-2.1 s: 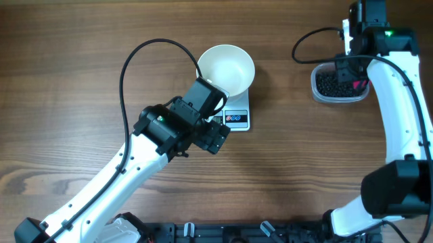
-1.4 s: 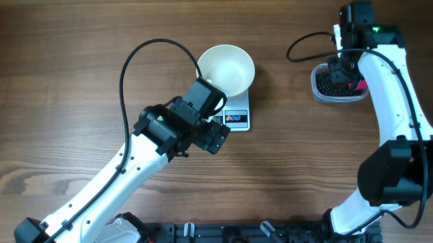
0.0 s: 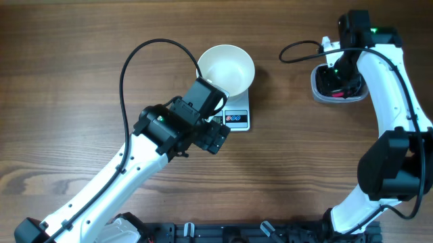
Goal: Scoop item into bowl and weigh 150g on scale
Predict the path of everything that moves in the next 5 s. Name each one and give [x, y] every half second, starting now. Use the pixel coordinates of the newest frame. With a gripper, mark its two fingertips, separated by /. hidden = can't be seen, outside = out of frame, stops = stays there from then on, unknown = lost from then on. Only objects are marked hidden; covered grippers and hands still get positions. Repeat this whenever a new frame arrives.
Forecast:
pink measuring scoop: [341, 88] [337, 84] [335, 81] [340, 82] [340, 81] [341, 83] [344, 84] [350, 82] [351, 74] [324, 58] [278, 47]
robot's right gripper: [329, 91]/[329, 90] [326, 89]/[326, 89] [338, 88]/[338, 88] [335, 89]/[335, 89] [341, 88]/[342, 88] [342, 97]/[342, 97] [349, 95]/[349, 96] [361, 95]/[361, 95] [369, 90]/[369, 90] [356, 75]/[356, 75] [274, 61]/[274, 61]

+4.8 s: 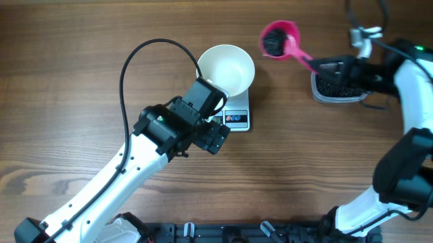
pink measuring scoop: [285, 44] [269, 52] [252, 61] [239, 67] [237, 64] [234, 61] [233, 57] [236, 57] [236, 59] [237, 58] [267, 61]
robot's right gripper: [307, 64]/[307, 64] [256, 57]/[256, 57] [255, 66]/[255, 66] [254, 66]/[254, 66] [246, 59]/[246, 58] [237, 61]/[237, 61] [241, 50]/[241, 50] [243, 54]/[243, 54] [242, 53]/[242, 53] [242, 57]/[242, 56] [287, 37]/[287, 37]

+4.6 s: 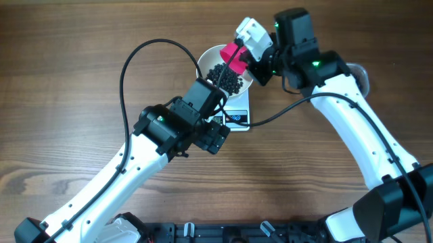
pink measuring scoop: [237, 58] [275, 62] [313, 67] [321, 70] [321, 72] [323, 67] [342, 64] [361, 62] [358, 79] [352, 85] hidden
robot's left gripper: [188, 113]/[219, 134] [188, 113]/[219, 134] [188, 113]/[219, 134] [189, 112]/[220, 133] [172, 105]/[200, 130] stops
robot's right gripper: [244, 56]/[245, 55] [303, 34]/[304, 34] [348, 61]/[348, 61] [348, 65]/[348, 65] [347, 66]/[348, 67] [350, 62]/[350, 62] [355, 48]/[355, 48] [378, 53]/[378, 53] [363, 59]/[363, 59] [349, 61]/[350, 61] [346, 58]/[346, 58]

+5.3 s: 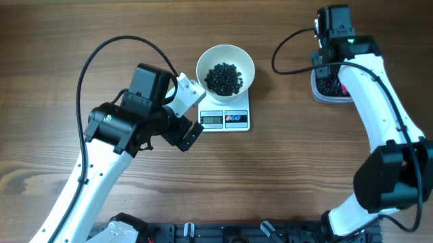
pink measuring scoop: [344, 84] [332, 84] [336, 84] [340, 84] [343, 85] [346, 86] [346, 87] [340, 84] [335, 81] stops
robot's right gripper: [337, 62]/[337, 62] [312, 73]/[312, 72] [315, 75]/[315, 75] [335, 75]/[335, 75] [342, 77]/[342, 77] [349, 80]/[349, 80] [347, 83]/[348, 83] [340, 79]/[341, 79] [325, 82]/[326, 82] [339, 81]/[339, 81] [337, 82]/[337, 82]

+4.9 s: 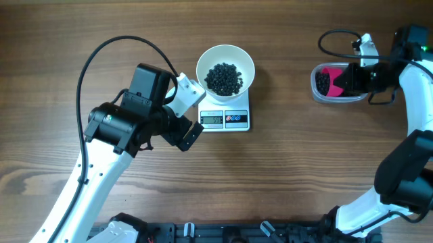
pink measuring scoop: [336, 82] [342, 82] [342, 68] [270, 32] [257, 36] [244, 40] [231, 45] [258, 42] [334, 36] hidden hidden
robot's right gripper: [335, 83]/[336, 83] [351, 82]/[352, 82] [357, 71]/[357, 72] [291, 32]/[291, 32] [251, 42]/[251, 42] [248, 46]/[248, 45] [244, 50]/[244, 49] [264, 36]/[264, 36] [359, 54]/[360, 54] [351, 66]/[351, 66] [348, 67]/[348, 67]

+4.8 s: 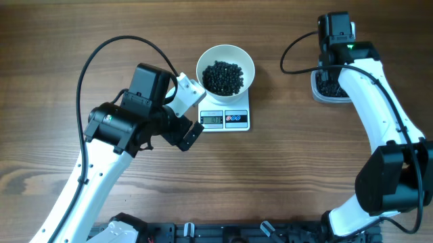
pink measuring scoop: hidden hidden [328, 89] hidden [332, 88] [334, 83] [334, 82] [334, 82] [334, 82] stops
robot's right gripper: [351, 67]/[351, 67] [341, 74]/[341, 74] [315, 81]/[315, 81] [334, 76]/[335, 76] [316, 85]/[317, 84] [326, 77]/[327, 77] [333, 81]/[333, 81] [329, 82]/[329, 82] [337, 80]/[338, 80] [338, 79]/[338, 79] [345, 79]/[345, 79]

